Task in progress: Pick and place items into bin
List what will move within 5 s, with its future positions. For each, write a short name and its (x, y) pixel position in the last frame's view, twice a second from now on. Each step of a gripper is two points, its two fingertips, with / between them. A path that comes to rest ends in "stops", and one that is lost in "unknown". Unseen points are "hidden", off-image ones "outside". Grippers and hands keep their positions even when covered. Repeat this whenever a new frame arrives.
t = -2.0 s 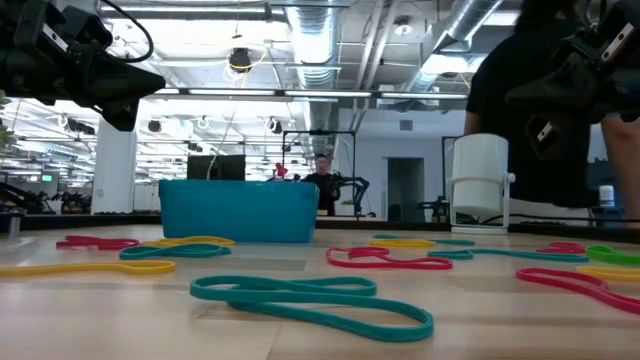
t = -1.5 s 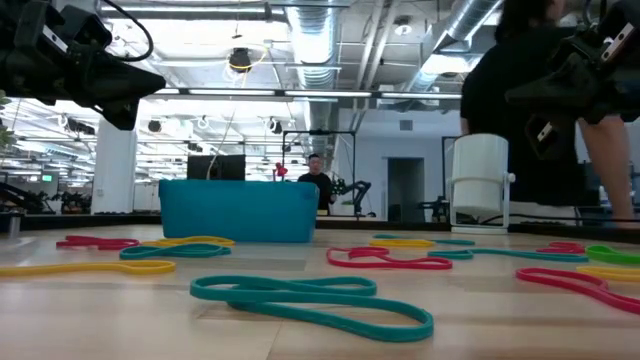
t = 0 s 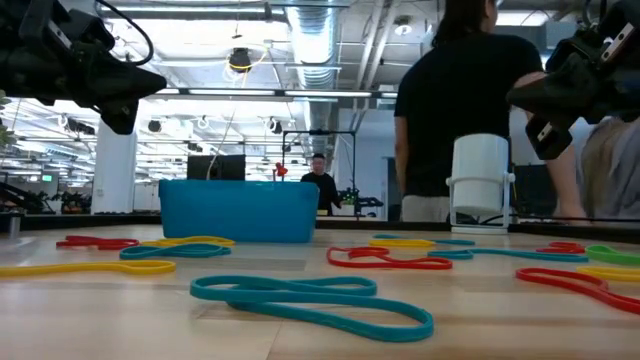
robot's left gripper: (166, 85)/(166, 85) (170, 88)/(170, 88) (168, 47)/(168, 47) (182, 55)/(182, 55) (182, 17)/(182, 17) (184, 4)/(184, 4) (188, 16)/(188, 16) (196, 50)/(196, 49) (204, 70)/(204, 70) (212, 102)/(212, 102) (220, 103)/(221, 102)
robot's right gripper: (508, 99)/(508, 100) (503, 93)/(502, 94) (497, 38)/(496, 39) (463, 91)/(463, 91) (451, 140)/(451, 140) (442, 168)/(441, 168) (427, 162)/(426, 163) (446, 201)/(445, 201) (427, 219)/(424, 217) stops

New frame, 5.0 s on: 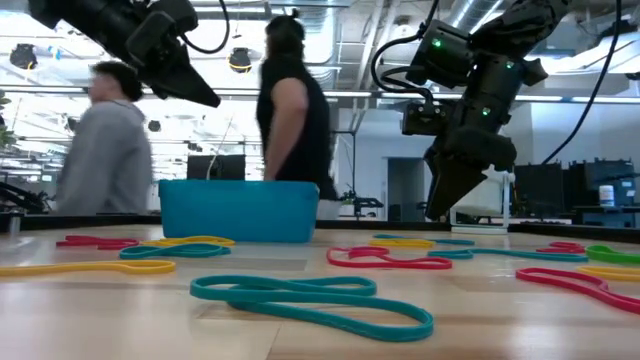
teal rubber band: (424, 240) (424, 240) (421, 236) (418, 231) (343, 189) (298, 164) hidden hidden hidden hidden hidden
robot's left gripper: (220, 103)/(221, 102) (220, 105)/(221, 101) (219, 106)/(220, 102) (219, 106)/(220, 102) (216, 90)/(222, 87) (209, 84)/(215, 80) (201, 96)/(207, 92) (201, 96)/(207, 92) (205, 95)/(210, 90) (205, 68)/(203, 55) (204, 56)/(201, 43)
robot's right gripper: (430, 219)/(428, 217) (424, 238)/(422, 235) (428, 251)/(427, 249) (408, 219)/(408, 219) (324, 133)/(324, 133) (267, 175)/(267, 175) (293, 200)/(293, 200) (293, 200)/(295, 198) (311, 123)/(311, 123) (479, 64)/(471, 70) (506, 195)/(500, 198)

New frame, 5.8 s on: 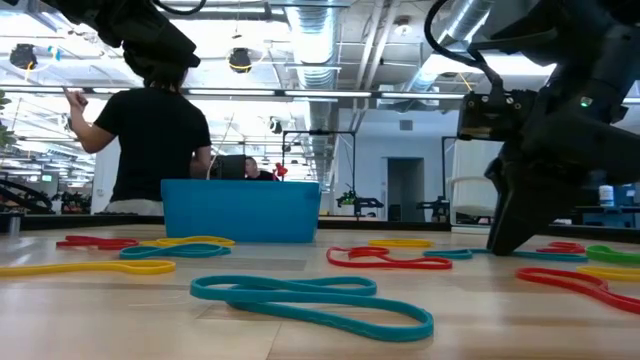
teal rubber band: (504, 255) (458, 207) (364, 146) (304, 169) hidden hidden hidden hidden hidden hidden hidden
robot's left gripper: (200, 62)/(196, 51) (200, 62)/(196, 50) (204, 62)/(203, 52) (203, 67)/(204, 58) (201, 71)/(201, 63) (200, 72)/(201, 64) (199, 73)/(195, 60) (223, 102)/(215, 82) (218, 216)/(205, 206) (213, 245)/(203, 245) (203, 250)/(197, 251)
robot's right gripper: (495, 267)/(492, 264) (464, 220)/(464, 220) (330, 94)/(330, 94) (277, 161)/(277, 161) (299, 192)/(299, 192) (300, 194)/(303, 193) (288, 139)/(291, 139) outside outside (355, 7)/(354, 13) (355, 8)/(355, 14)

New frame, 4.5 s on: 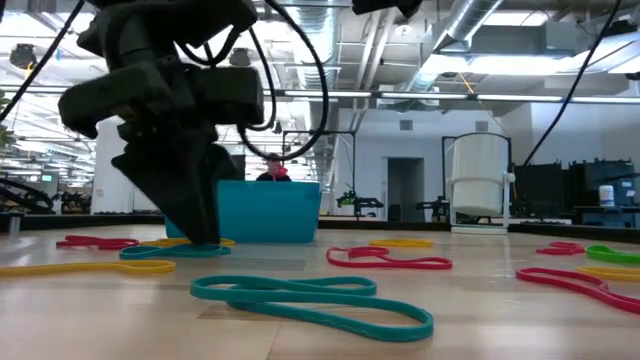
teal rubber band: (175, 251) (177, 250) (234, 202) (276, 143) hidden hidden hidden hidden hidden hidden hidden
robot's left gripper: (213, 245)/(203, 245) (203, 250)/(197, 251) (261, 144)/(261, 144) (283, 141)/(283, 141) (292, 197)/(292, 197) (288, 235)/(288, 236) (286, 195)/(284, 196) (274, 50)/(273, 47) (220, 33)/(210, 22) outside outside
robot's right gripper: (355, 7)/(354, 13) (355, 8)/(355, 14) (357, 9)/(357, 16) outside/(380, 5) outside outside (395, 2)/(396, 9) (443, 40)/(443, 44) (468, 65)/(461, 75) (399, 39)/(394, 54) (320, 123)/(316, 137)

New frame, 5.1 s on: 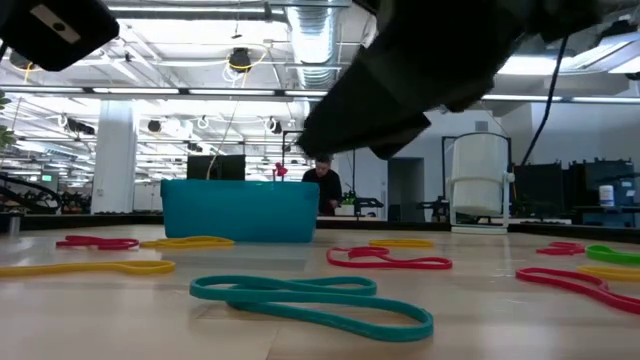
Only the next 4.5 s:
teal rubber band: (312, 305) (312, 305) (312, 305) (295, 185) (278, 66) (292, 147) hidden hidden hidden hidden
teal plastic bin: (241, 211) (239, 211) (239, 211) (239, 211) (239, 211) (239, 211) (239, 211) (243, 211) (264, 211) (264, 211)
robot's right gripper: (307, 141)/(301, 153) (256, 254)/(257, 255) (287, 312)/(286, 308) (259, 171)/(259, 171) (283, 36)/(283, 36) (282, 123)/(282, 123) (288, 185)/(288, 185) (291, 211)/(294, 210) (287, 194)/(292, 193) (309, 164)/(313, 165)

